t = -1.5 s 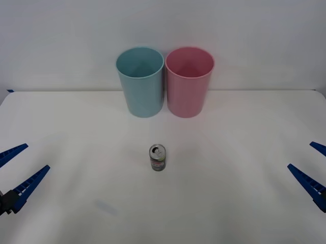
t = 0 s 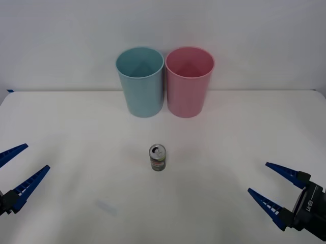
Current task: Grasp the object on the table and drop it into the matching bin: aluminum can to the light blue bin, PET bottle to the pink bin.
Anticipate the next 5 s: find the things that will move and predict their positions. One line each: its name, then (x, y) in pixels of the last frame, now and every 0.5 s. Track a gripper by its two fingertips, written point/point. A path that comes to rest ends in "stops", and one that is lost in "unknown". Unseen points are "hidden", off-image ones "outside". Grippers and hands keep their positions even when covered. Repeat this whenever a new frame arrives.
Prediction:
black aluminum can: (158, 158) (158, 158) (158, 158) (158, 158) (158, 158) (158, 158) (158, 158) (158, 158) (158, 157) (160, 155) (166, 149)
robot's right gripper: (254, 190)/(269, 166) (227, 189)/(245, 166) (204, 185)/(224, 164) (184, 180)/(206, 161) (170, 176)/(191, 157) (157, 172)/(178, 153) (146, 167)/(168, 149) (142, 164)/(164, 147) (147, 160)/(160, 150) (154, 153)/(155, 152) (159, 149)/(160, 147)

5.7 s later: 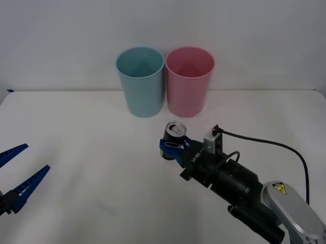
black aluminum can: (173, 141) (175, 112) (177, 83) (164, 55) (150, 38) (144, 37) (141, 40) (138, 42) hidden hidden hidden
robot's right gripper: (164, 138)/(165, 136) (166, 114)/(167, 112) (166, 82)/(167, 81) (155, 53)/(157, 52) (141, 35)/(143, 34) (133, 27)/(135, 26) (133, 28)/(134, 27) (124, 29)/(142, 25) (117, 30)/(148, 23) (124, 39)/(153, 28) (138, 58)/(166, 42)

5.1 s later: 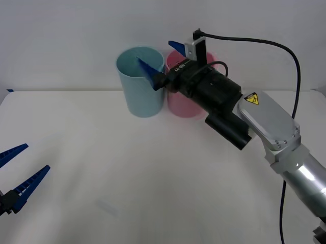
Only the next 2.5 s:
robot's right gripper: (141, 61)/(168, 45) (164, 89)/(187, 67) (194, 117)/(213, 90) (225, 148)/(241, 119) (254, 169)/(270, 139) (275, 176)/(293, 150)

